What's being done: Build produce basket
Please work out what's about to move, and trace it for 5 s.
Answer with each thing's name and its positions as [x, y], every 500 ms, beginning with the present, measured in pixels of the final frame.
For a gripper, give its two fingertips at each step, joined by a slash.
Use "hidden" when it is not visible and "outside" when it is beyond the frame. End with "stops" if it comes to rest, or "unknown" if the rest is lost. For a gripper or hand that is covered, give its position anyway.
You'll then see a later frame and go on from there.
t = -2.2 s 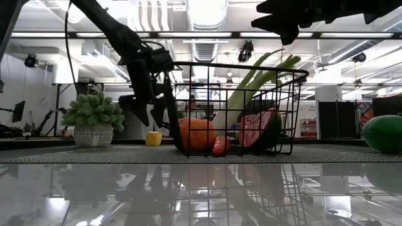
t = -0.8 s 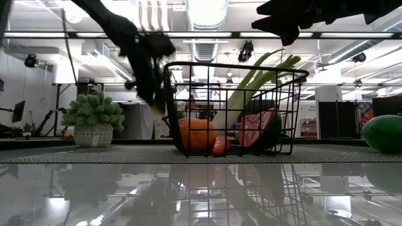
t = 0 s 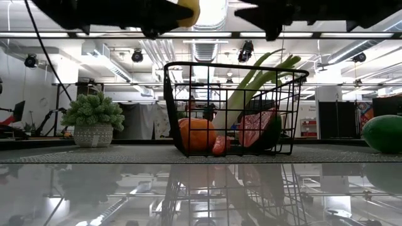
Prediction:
yellow corn piece: [188, 12] [198, 12] [214, 9] [215, 10] [224, 19] [247, 40] [257, 64] [248, 92] [239, 120] [234, 137] [234, 137]
watermelon wedge: [260, 130] [260, 130] [260, 130] [260, 130] [260, 130] [260, 130] [259, 130] [256, 131] [254, 131] stops
red-orange fruit slice: [221, 146] [221, 146] [221, 146] [221, 146] [221, 146] [221, 146] [222, 143] [224, 137] [227, 132] [228, 128] [228, 128]
robot's left gripper: [191, 18]/[191, 13] [201, 16]/[202, 11] [216, 12]/[217, 6] [216, 15]/[218, 7] [214, 26]/[219, 14] [215, 28]/[219, 16] [215, 25]/[219, 14] outside outside [178, 34]/outside outside
robot's right gripper: outside/[235, 12] outside outside/[209, 4] outside outside/[218, 1] [245, 8]/[244, 15] [238, 49]/[240, 53] [215, 76]/[221, 77] [218, 61]/[223, 60] [223, 31]/[226, 32] [225, 34]/[228, 36]

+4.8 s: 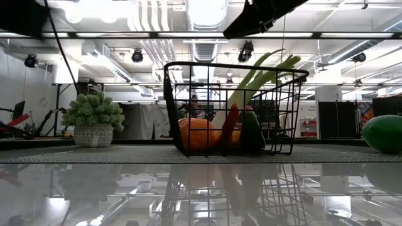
dark purple mangosteen: hidden hidden hidden hidden [109, 1] [141, 0] [165, 3] [185, 7] [200, 9] [202, 11] [203, 12]
robot's left gripper: [38, 42]/outside outside outside outside [67, 16]/outside outside outside outside [189, 4]/[201, 3] [190, 8]/[202, 7] [191, 10]/[203, 9]
robot's right gripper: [225, 34]/[228, 35] [225, 34]/[228, 36] [226, 36]/[228, 37] [226, 37]/[229, 38] [227, 42]/[229, 42] [226, 48]/[228, 47] [225, 24]/[229, 29] outside outside/[201, 6] outside/[198, 11] outside/[198, 11]

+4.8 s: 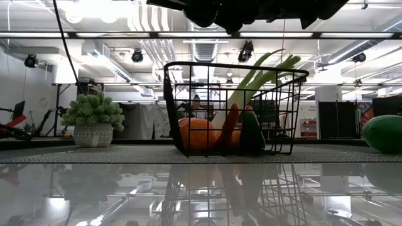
dark purple mangosteen: [202, 11] [204, 12] [205, 13] [212, 27] [214, 59] [210, 97] [205, 135] stops
robot's left gripper: [190, 9]/[203, 7] [193, 11]/[206, 9] [192, 11]/[207, 9] [183, 18]/[198, 20] [166, 17]/[179, 18] [162, 19]/[176, 22] [162, 23]/[175, 26] [144, 69]/[143, 72] [163, 93]/[163, 93] [162, 91]/[162, 91] [178, 35]/[178, 35]
robot's right gripper: outside/[198, 11] outside/[198, 11] outside/[198, 9] [208, 6]/[203, 19] [210, 62]/[210, 72] [193, 83]/[196, 99] [197, 63]/[198, 83] [264, 33]/[261, 48] [272, 43]/[272, 45] [277, 46]/[277, 46] [333, 68]/[333, 69]

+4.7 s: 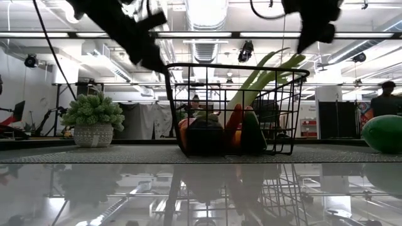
green lime: [388, 134] [388, 134] [388, 134] [388, 134] [369, 117] [322, 77] [276, 36] [242, 25] [227, 59] [224, 114] [236, 121]
watermelon wedge: [253, 131] [253, 131] [253, 131] [253, 131] [253, 131] [253, 131] [253, 131] [253, 131] [253, 131] [254, 131] [274, 127]
robot's left gripper: [171, 73]/[171, 73] [179, 21]/[179, 21] [175, 13]/[175, 13] [175, 18]/[175, 18] [175, 18]/[175, 18] [174, 3]/[174, 3] [177, 1]/[177, 1] outside outside outside [176, 3]/[176, 3]
robot's right gripper: [297, 51]/[297, 51] [346, 78]/[349, 79] [391, 98]/[364, 101] outside/[373, 120] [401, 135]/[375, 128] [377, 98]/[359, 96] [302, 13]/[297, 28] [232, 13]/[236, 24] [222, 57]/[230, 62] [220, 66]/[231, 72] [225, 47]/[232, 57]

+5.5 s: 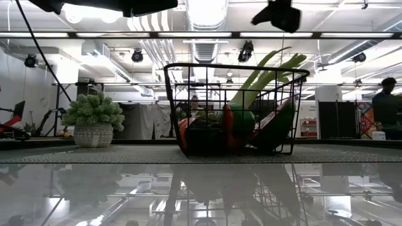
orange-brown potato: hidden hidden hidden hidden hidden hidden hidden [312, 11] [241, 29] [218, 69] [211, 97]
robot's left gripper: [176, 2]/[176, 2] [176, 2]/[176, 2] [176, 3]/[176, 3] [176, 3]/[176, 3] [176, 4]/[176, 4] [176, 4]/[176, 4] [176, 3]/[176, 3] [176, 1]/[176, 1] outside outside outside
robot's right gripper: outside/[252, 21] [379, 43]/[390, 56] outside outside outside outside outside outside [236, 15]/[242, 20] [211, 64]/[218, 66] [207, 91]/[215, 91]

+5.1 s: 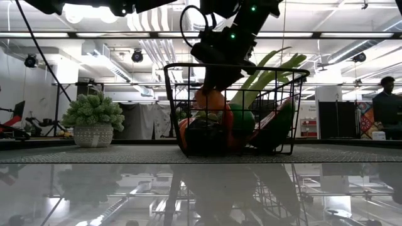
orange-brown potato: [210, 102] [210, 110] stops
robot's right gripper: [207, 93]/[215, 93] [205, 89]/[218, 90] [213, 60]/[222, 62] [219, 39]/[220, 42] [267, 20]/[267, 28] [395, 66]/outside outside outside outside outside outside

